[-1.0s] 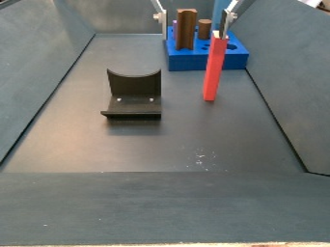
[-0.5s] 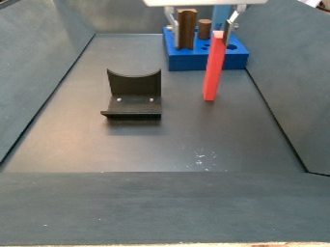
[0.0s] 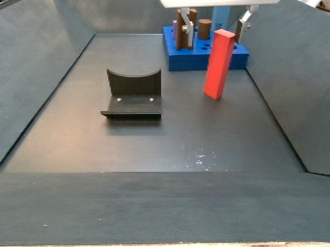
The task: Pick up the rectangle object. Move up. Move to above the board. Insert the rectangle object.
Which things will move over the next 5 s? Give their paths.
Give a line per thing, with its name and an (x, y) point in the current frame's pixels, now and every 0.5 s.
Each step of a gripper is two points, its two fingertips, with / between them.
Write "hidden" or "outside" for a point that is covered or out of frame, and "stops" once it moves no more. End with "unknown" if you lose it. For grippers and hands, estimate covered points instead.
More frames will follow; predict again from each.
red rectangular block: (219, 64) (219, 64) (219, 64) (219, 64) (220, 63) (221, 62) (221, 61) (224, 49) (228, 35) (235, 17) (227, 10)
gripper: (193, 44)/(234, 42) (199, 49)/(238, 44) (199, 54)/(231, 47) (204, 58)/(234, 48) (212, 58)/(229, 52) (213, 55)/(226, 51) (215, 55)/(227, 50) (218, 40)/(231, 36) (221, 25)/(236, 21) outside outside

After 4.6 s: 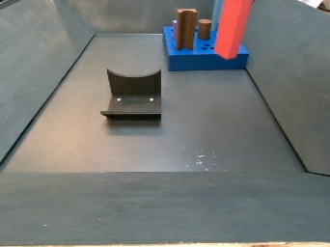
red rectangular block: (236, 13) (225, 9) (213, 4) (204, 0) hidden hidden (185, 0) (182, 1) (183, 3) (179, 5) (178, 6)

